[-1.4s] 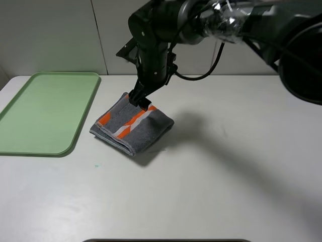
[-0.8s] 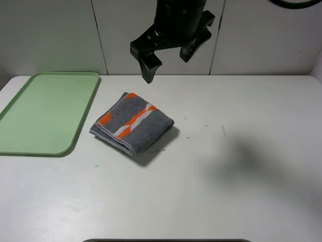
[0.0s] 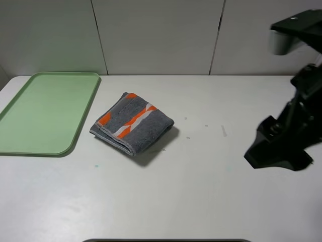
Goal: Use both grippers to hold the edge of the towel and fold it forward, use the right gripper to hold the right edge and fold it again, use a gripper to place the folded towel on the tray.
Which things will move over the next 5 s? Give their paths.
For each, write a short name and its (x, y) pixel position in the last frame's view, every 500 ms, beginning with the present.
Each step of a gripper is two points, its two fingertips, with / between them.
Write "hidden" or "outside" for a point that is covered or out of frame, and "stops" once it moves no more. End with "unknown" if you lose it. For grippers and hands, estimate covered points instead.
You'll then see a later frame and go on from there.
left gripper: outside outside outside outside outside outside outside (15, 111)/(0, 111) (49, 102)/(20, 99) (92, 107)/(60, 101) (118, 124)/(92, 115)

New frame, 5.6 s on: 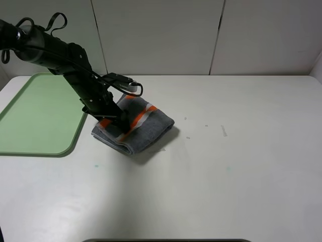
gray towel with orange and white stripes: (133, 124) (133, 122) (129, 120) (98, 113) (69, 108) (53, 104) (46, 101) (44, 97) (43, 98) stops
left gripper: (126, 133)/(104, 123) (124, 130)/(110, 125) (118, 127)/(110, 124) (87, 117)/(79, 114) (60, 111)/(52, 108) (45, 108)/(37, 105) (38, 103)/(30, 100) (38, 99)/(29, 97) (39, 94)/(15, 87) (36, 82)/(3, 74) (30, 78)/(0, 70)

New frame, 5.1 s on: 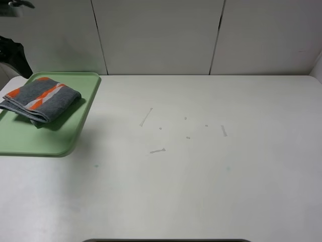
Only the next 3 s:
left gripper: (29, 78)/(0, 70) (4, 56)/(0, 51) outside outside outside outside outside

